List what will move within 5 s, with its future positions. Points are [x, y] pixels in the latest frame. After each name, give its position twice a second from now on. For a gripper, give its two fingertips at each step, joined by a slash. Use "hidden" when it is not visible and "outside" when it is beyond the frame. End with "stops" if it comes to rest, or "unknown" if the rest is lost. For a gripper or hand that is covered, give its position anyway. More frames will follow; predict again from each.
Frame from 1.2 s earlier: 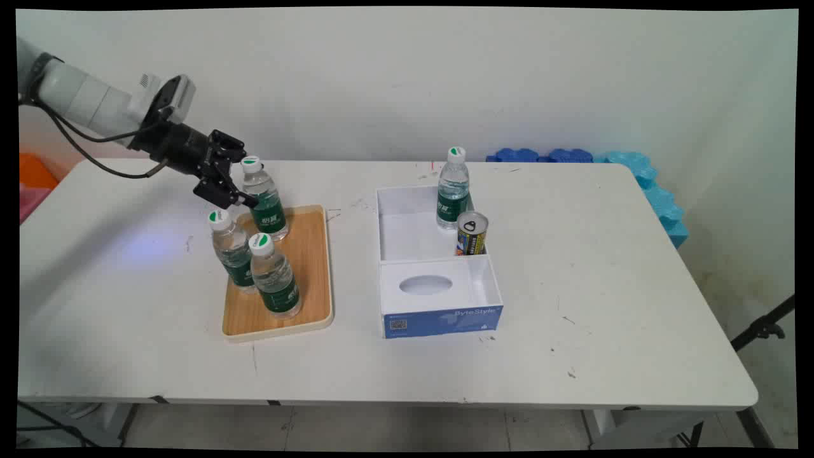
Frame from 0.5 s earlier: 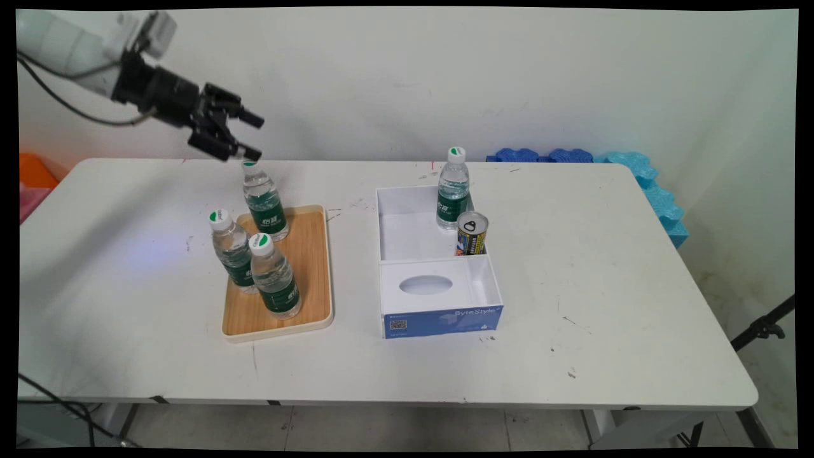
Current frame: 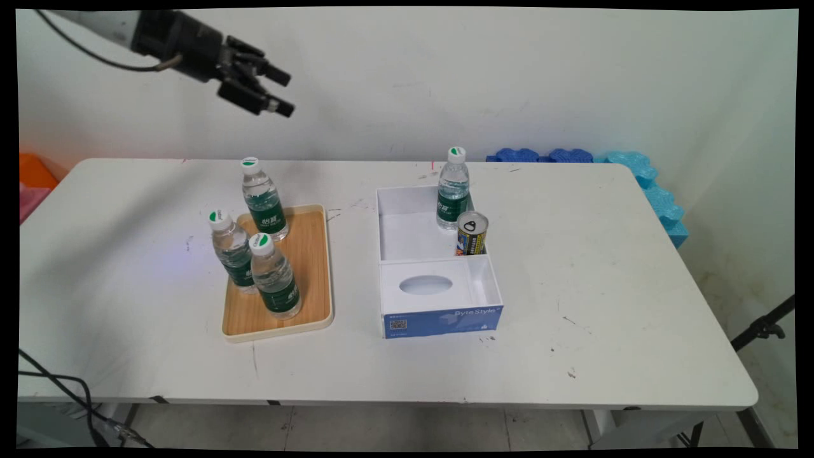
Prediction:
clear water bottle with green label: [453, 191] [453, 191] [453, 191] [453, 191] [453, 191] [453, 190] [452, 183] [421, 169] [380, 153] [341, 139] [329, 166]
black robot gripper: [291, 111]/[289, 80] [349, 123]/[341, 93] [401, 141]/[388, 112] [437, 160]/[423, 131] [451, 175]/[438, 146] [460, 182]/[451, 159] [461, 173]/[453, 153] [428, 157]/[422, 138] [384, 141]/[379, 122] [341, 128]/[339, 109] [330, 156]/[328, 136]

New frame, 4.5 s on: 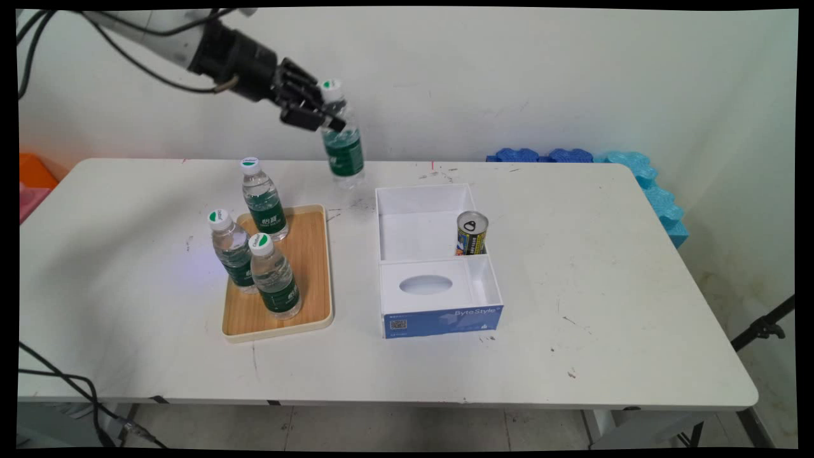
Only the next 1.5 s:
clear water bottle with green label: [342, 137] [330, 164] [318, 191] [308, 212]
black robot gripper: [342, 126]/[340, 107] [330, 154]/[329, 135] [319, 182]/[318, 162] [309, 205]/[309, 184]

